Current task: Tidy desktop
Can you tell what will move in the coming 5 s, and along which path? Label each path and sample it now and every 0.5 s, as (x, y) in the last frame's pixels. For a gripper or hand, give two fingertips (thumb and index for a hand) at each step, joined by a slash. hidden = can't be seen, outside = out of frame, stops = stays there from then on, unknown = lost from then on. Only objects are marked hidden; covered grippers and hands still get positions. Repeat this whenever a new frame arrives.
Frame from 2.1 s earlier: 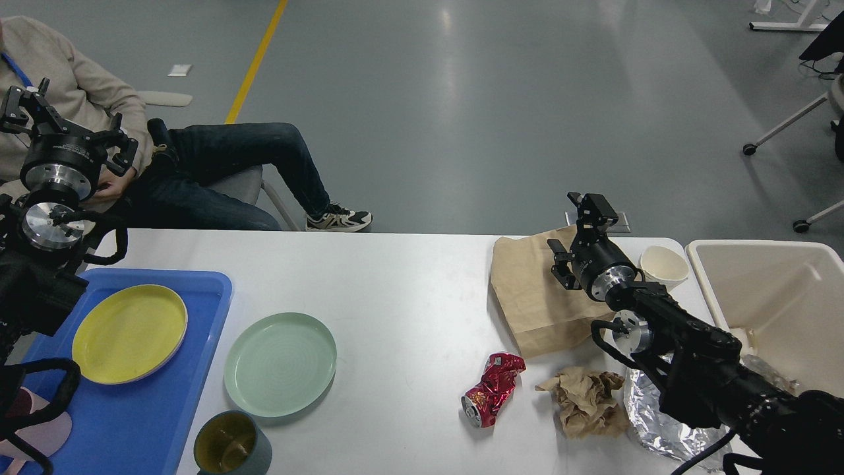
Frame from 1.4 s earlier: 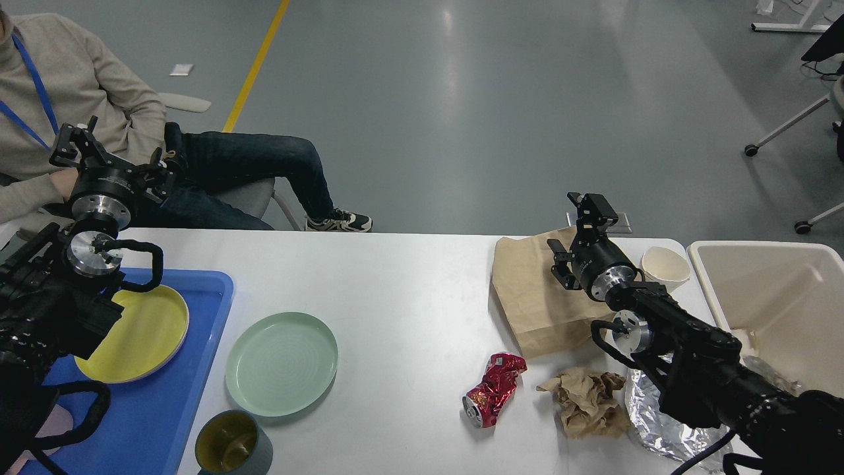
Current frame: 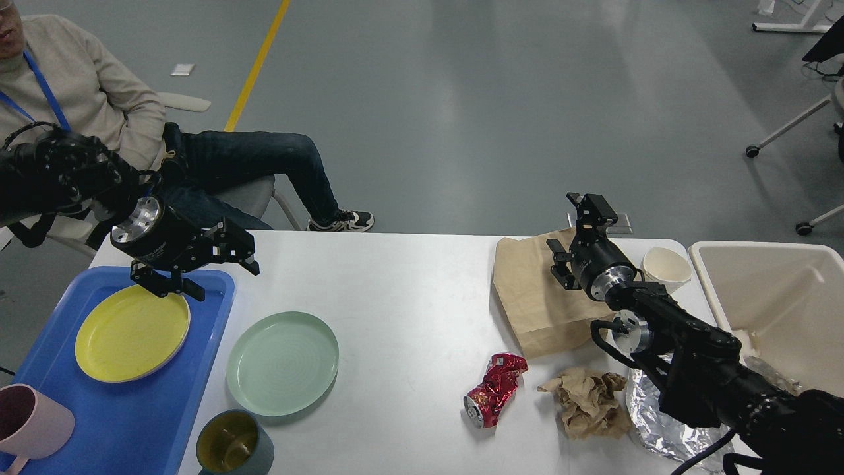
dark green mug: (232, 447) (232, 447) (232, 447) (232, 447) (232, 447) (234, 447) (254, 442) (305, 393) (190, 370) (131, 403) (108, 423)
hand on the left: outside outside (96, 166)/(98, 177) outside (88, 175)/(91, 186) (91, 183)/(96, 193) (94, 186)/(98, 197) outside (76, 173)/(76, 183) (66, 167)/(66, 180) (59, 170)/(58, 182)
hand on the right: outside outside (103, 176)/(107, 190) (93, 179)/(96, 198) (90, 177)/(87, 194) (94, 184)/(89, 200) (100, 188)/(97, 203) (95, 176)/(100, 188) outside (34, 120)/(31, 132) (58, 173)/(57, 188)
robot's left gripper: (261, 268)/(210, 289) (250, 316)/(189, 327) (256, 400)/(192, 407) (239, 432)/(175, 436) (237, 436)/(176, 438) (222, 449)/(195, 450) (225, 458)/(225, 458) (284, 392)/(284, 392) (175, 371)/(175, 371) (74, 431)/(74, 431) (84, 426)/(73, 430)

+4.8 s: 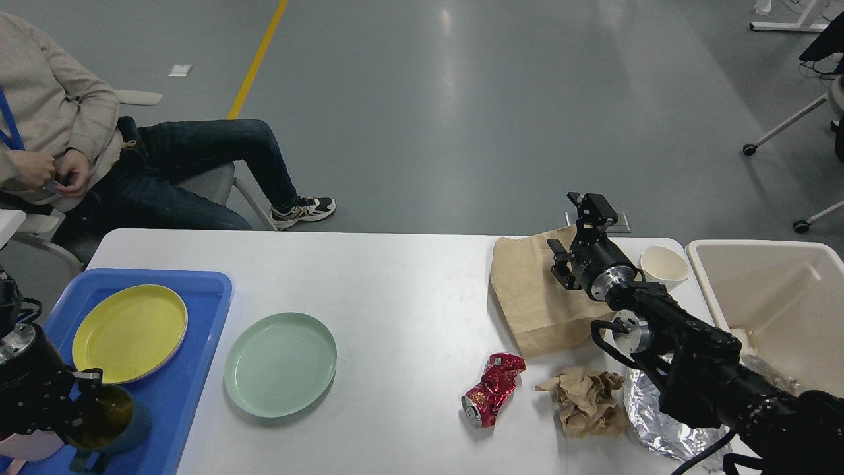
hand on the left: (54, 164)/(53, 175) (69, 183)/(68, 193) (87, 205)/(84, 218) (91, 211)/(91, 223) (95, 215)/(98, 227) (87, 193)/(84, 212) (79, 182)/(76, 204) (31, 167)/(27, 185) outside outside outside
robot's left gripper: (79, 433)/(75, 434) (98, 420)/(75, 428) (132, 393)/(69, 416) (139, 354)/(74, 374) (266, 312)/(209, 315) (310, 376)/(259, 375) (286, 406)/(235, 412) (261, 413)/(209, 426) (272, 398)/(223, 412) (271, 395)/(222, 409) (270, 394)/(231, 406)

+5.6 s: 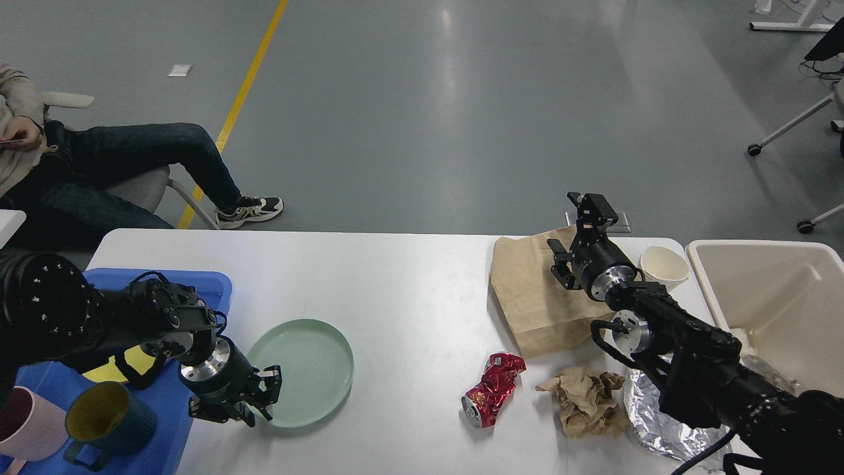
pale green plate: (298, 373) (317, 396) (297, 357) (156, 317) (94, 315) (114, 311) (125, 307) (118, 313) (139, 301) (165, 323) (165, 317)
hand on the right: (5, 136)/(11, 144) (2, 137)/(7, 146) (0, 139)/(4, 151) (2, 139)/(10, 151) (10, 139)/(19, 149) (18, 140)/(28, 151) (21, 140)/(30, 152) (21, 137)/(29, 149) (7, 139)/(16, 150) (0, 137)/(4, 149) (0, 137)/(4, 149)
robot's left gripper: (263, 413)/(261, 414) (268, 419)/(268, 419) (240, 369)/(240, 369) (93, 347)/(93, 347) (26, 348)/(26, 348) (53, 340)/(52, 341) (76, 331)/(65, 339) (81, 328)/(41, 358) (112, 316)/(67, 356) (135, 337)/(91, 378) (133, 326)/(89, 367)

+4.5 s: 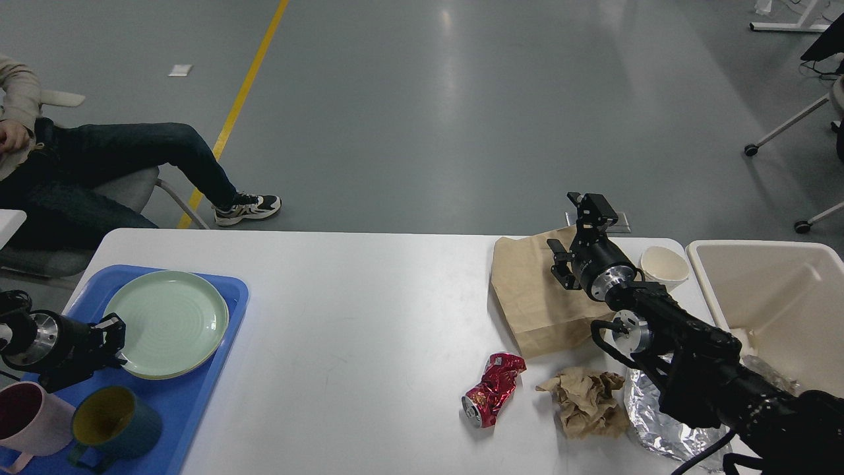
hand on the right: (0, 137)/(4, 149) (0, 137)/(4, 149) (9, 138)/(18, 150) (32, 136)/(42, 148) (44, 138)/(52, 151) (64, 114)/(67, 128) (55, 108)/(59, 122) (28, 99)/(30, 111) (17, 92)/(13, 107) (23, 89)/(20, 104) (23, 90)/(21, 104)
robot's left gripper: (135, 337)/(91, 378) (132, 325)/(89, 366) (130, 325)/(86, 368) (113, 292)/(71, 335) (135, 217)/(118, 266) (132, 137)/(161, 187) (63, 92)/(122, 131) (64, 88)/(130, 117) (136, 180)/(189, 205) stops

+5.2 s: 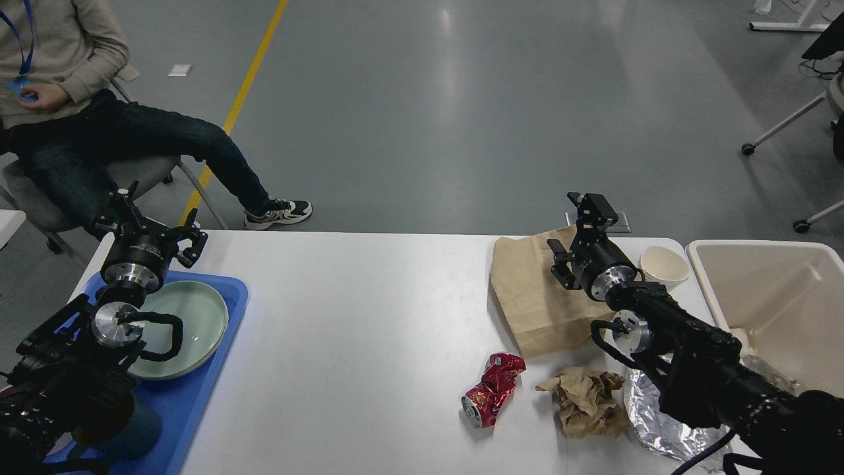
flat brown paper bag: (551, 290) (551, 290) (551, 290) (551, 290) (551, 290) (551, 290) (551, 290) (551, 290) (550, 291) (553, 291) (568, 246)
robot's right gripper: (568, 194)/(550, 237) (618, 132)/(596, 177) (663, 138)/(641, 184) (691, 152)/(670, 197) (641, 122)/(629, 169) (562, 201)/(607, 215) (561, 258)/(618, 259) (588, 290)/(638, 294) (591, 302)/(628, 306) (597, 320)/(597, 320) (588, 300)/(588, 300)

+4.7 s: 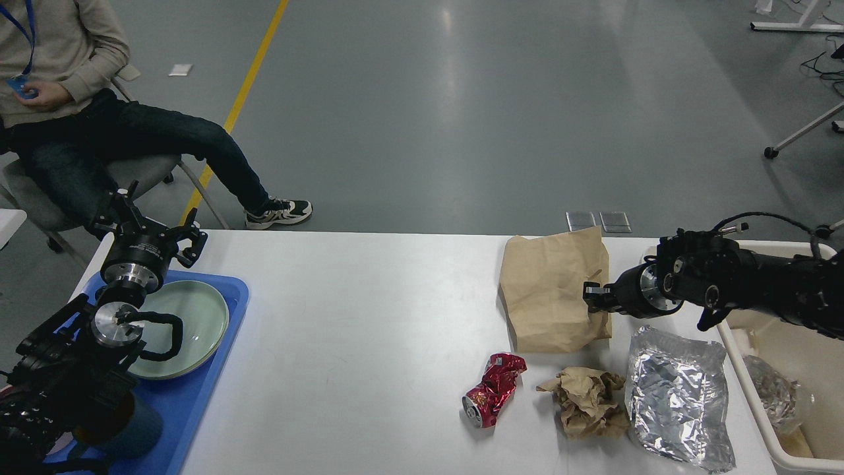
flat brown paper bag: (557, 290) (578, 207) (701, 135) (792, 230) (797, 337) (781, 404) stops
crinkled silver foil: (677, 397) (677, 397) (677, 397) (677, 397) (677, 397) (677, 397) (677, 397) (677, 397) (677, 397) (680, 396) (698, 394)
hand on the right: (22, 88)/(20, 102) (22, 88)/(20, 102) (22, 89)/(20, 103) (21, 91)/(18, 104) (14, 90)/(12, 103) (6, 87)/(4, 100) stops
robot's right gripper: (593, 308)/(593, 308) (601, 258)/(601, 258) (722, 104)/(722, 104) (834, 267)/(834, 267) (812, 303)/outside (734, 262)/(796, 267) (686, 296)/(755, 299) (628, 349)/(682, 361) (619, 353)/(671, 367) (618, 370)/(648, 377) (642, 371)/(642, 371)

